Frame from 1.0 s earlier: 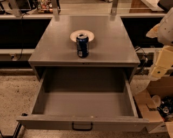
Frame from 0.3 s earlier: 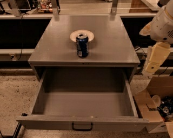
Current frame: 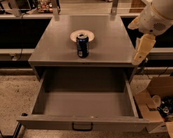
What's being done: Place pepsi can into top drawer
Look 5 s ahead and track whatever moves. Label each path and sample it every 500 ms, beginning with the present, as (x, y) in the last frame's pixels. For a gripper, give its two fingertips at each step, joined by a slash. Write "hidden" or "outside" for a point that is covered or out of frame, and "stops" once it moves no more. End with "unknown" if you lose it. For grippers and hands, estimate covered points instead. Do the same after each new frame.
blue pepsi can: (82, 45) (82, 45) (82, 45) (82, 45) (82, 44) (81, 43) (81, 42) (92, 47) (104, 52) (104, 60) (104, 63)
robot gripper with yellow fingers: (135, 63)/(129, 27) (114, 48)/(111, 16) (98, 39)/(102, 12) (92, 42)/(95, 20) (87, 43)/(90, 25) (83, 42)/(86, 27) (78, 41)/(83, 29) (91, 47)/(94, 34) (103, 53)/(104, 39) (103, 60)/(104, 47) (102, 64)/(104, 50)

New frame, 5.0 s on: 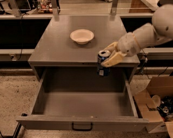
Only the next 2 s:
blue pepsi can: (104, 63) (104, 74) (103, 85) (100, 89) (98, 93)
robot gripper with yellow fingers: (102, 64)/(104, 50) (102, 76)/(103, 62) (102, 88)/(102, 73) (99, 93)/(99, 79) (97, 96)/(96, 82)

